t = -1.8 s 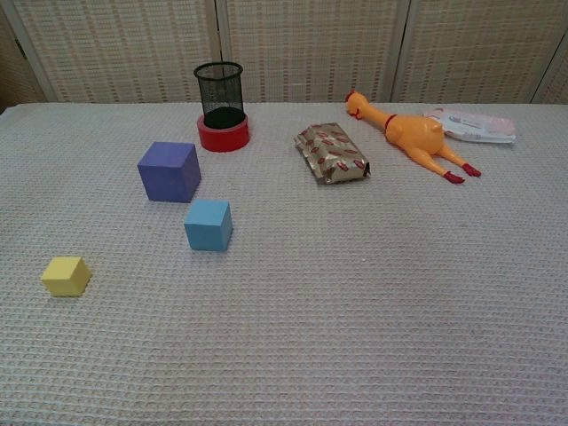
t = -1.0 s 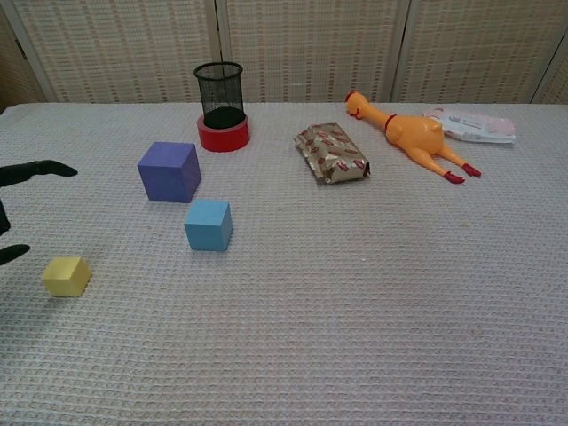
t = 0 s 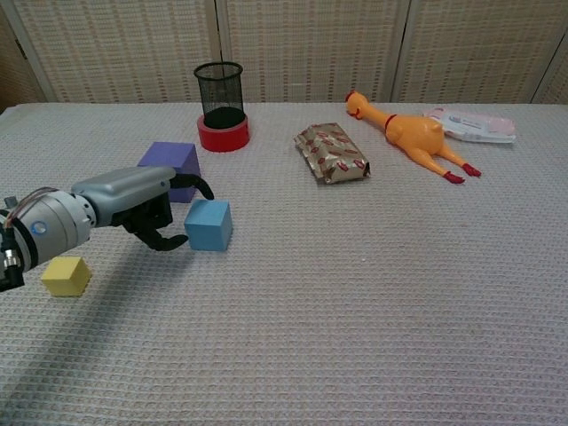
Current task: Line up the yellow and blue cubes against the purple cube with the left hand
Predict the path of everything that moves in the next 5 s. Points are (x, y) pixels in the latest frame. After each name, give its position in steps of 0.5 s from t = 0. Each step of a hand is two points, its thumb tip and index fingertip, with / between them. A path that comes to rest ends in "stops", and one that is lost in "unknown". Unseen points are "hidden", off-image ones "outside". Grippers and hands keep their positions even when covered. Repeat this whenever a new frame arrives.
light blue cube: (209, 225) (211, 220) (181, 211) (167, 206) (162, 205) (156, 205) (148, 207) (142, 205) stops
silver and black robot hand: (187, 237)/(212, 198) (203, 231)/(221, 196) (177, 221)/(192, 187) (163, 216)/(177, 184) (157, 215)/(172, 182) (150, 215)/(165, 183) (142, 216)/(158, 184) (135, 215)/(151, 182) (133, 212)/(153, 174) (123, 217)/(146, 178) (93, 239)/(117, 207)

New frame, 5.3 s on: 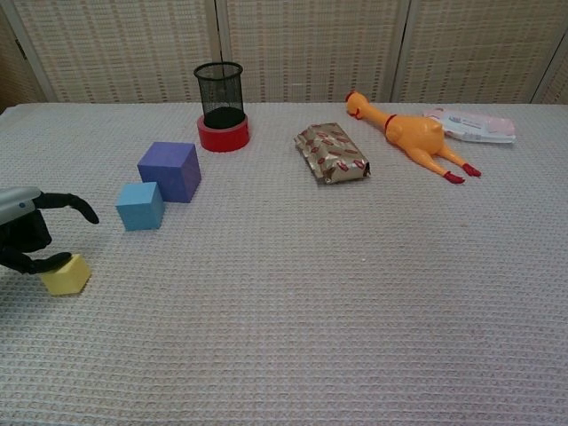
light blue cube: (140, 206) (140, 206) (150, 203) (148, 204) (150, 205) (150, 205) (150, 205) (149, 204) (149, 202) stops
silver and black robot hand: (71, 255)/(97, 222) (84, 246)/(113, 204) (102, 244)/(130, 204) (101, 237)/(127, 208) (102, 235)/(128, 209) (97, 251)/(125, 213) (109, 268)/(141, 229) (114, 275)/(150, 222) (109, 272)/(143, 218) stops

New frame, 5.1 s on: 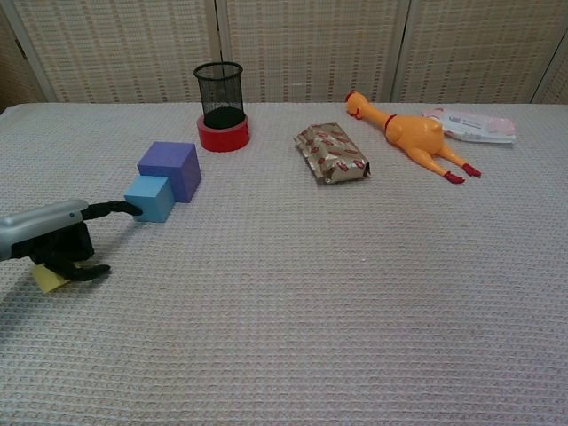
small yellow cube: (58, 272) (58, 281) (59, 281) (59, 281) (61, 274) (79, 245) (113, 226) (129, 228) stops
silver and black robot hand: (109, 268)/(142, 213) (88, 270)/(125, 211) (51, 285)/(89, 235) (38, 297)/(72, 260) (52, 285)/(76, 258) (71, 256)/(88, 229) (107, 236)/(121, 210) (123, 238)/(137, 212) (116, 238)/(133, 214) (87, 258)/(107, 233) (80, 282)/(108, 246)

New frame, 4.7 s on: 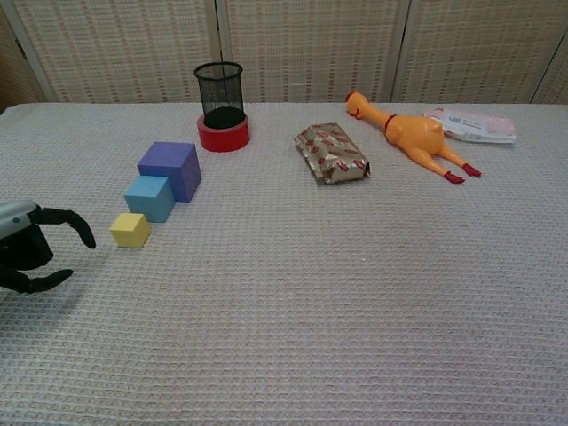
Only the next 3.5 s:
silver and black robot hand: (72, 272)/(93, 247) (86, 289)/(118, 246) (97, 289)/(130, 241) (104, 285)/(137, 234) (101, 281)/(132, 235) (98, 280)/(129, 237) (58, 274)/(83, 222) (0, 262)/(14, 198)

